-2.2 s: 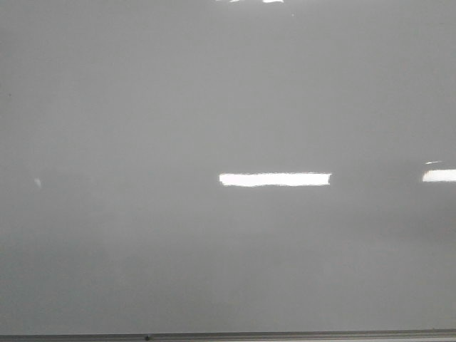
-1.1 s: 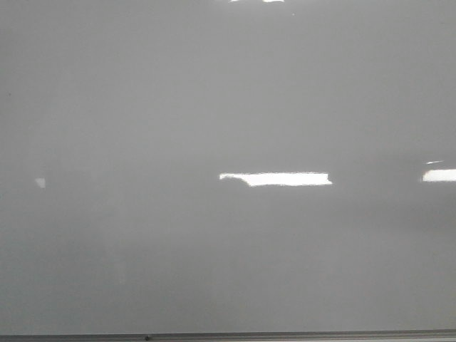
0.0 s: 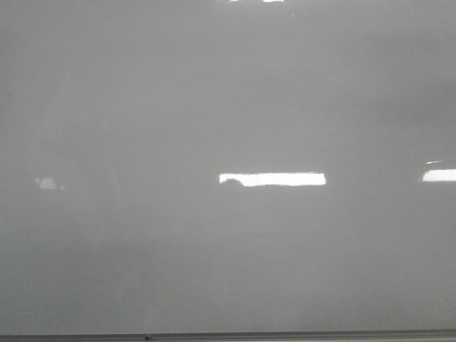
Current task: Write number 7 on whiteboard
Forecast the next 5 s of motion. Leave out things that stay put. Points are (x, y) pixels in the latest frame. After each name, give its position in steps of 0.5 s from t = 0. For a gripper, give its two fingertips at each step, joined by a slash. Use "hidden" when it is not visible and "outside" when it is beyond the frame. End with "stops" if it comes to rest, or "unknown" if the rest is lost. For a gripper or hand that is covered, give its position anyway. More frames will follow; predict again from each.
black-tipped whiteboard marker with taped red piece: hidden hidden hidden hidden hidden hidden hidden (32, 27) (158, 116) (210, 121) (211, 121)
left gripper: outside outside outside outside outside outside outside outside (110, 184)/(129, 167) (152, 199)/(173, 181) (153, 200)/(175, 181)
right gripper: outside outside outside outside outside outside outside outside outside (337, 110)/(309, 60) (242, 123)/(229, 87)

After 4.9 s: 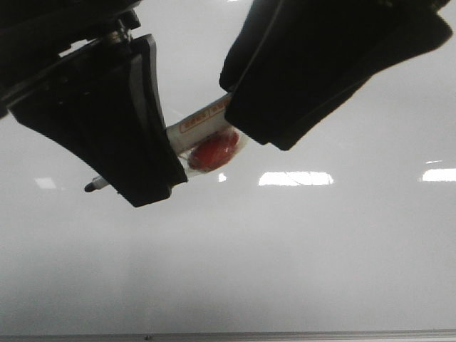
black-tipped whiteboard marker with taped red piece: (211, 120) (256, 106) (367, 51) (398, 3) (320, 9) (316, 30) (344, 51) (333, 59) (341, 19) (338, 16) (325, 16)
left gripper: (153, 199)/(175, 180) (121, 146)/(142, 126) (64, 48)/(83, 26) outside outside outside outside outside (167, 25)/(162, 13) (302, 80)/(317, 47) (292, 93)/(307, 62)
right gripper: (242, 128)/(229, 87) (290, 95)/(277, 71) (378, 63)/(363, 41) outside (351, 0)/(343, 0) (337, 29)/(329, 16) (369, 53)/(359, 40) (374, 58)/(363, 44) (447, 11)/(431, 0) stops

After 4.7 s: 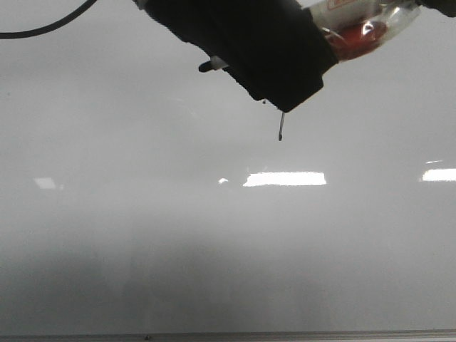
black-tipped whiteboard marker with taped red piece: (336, 15) (316, 16) hidden hidden hidden hidden hidden hidden hidden hidden hidden
left gripper: (305, 98)/(321, 66) (280, 89)/(296, 59) outside outside outside outside outside outside outside outside outside

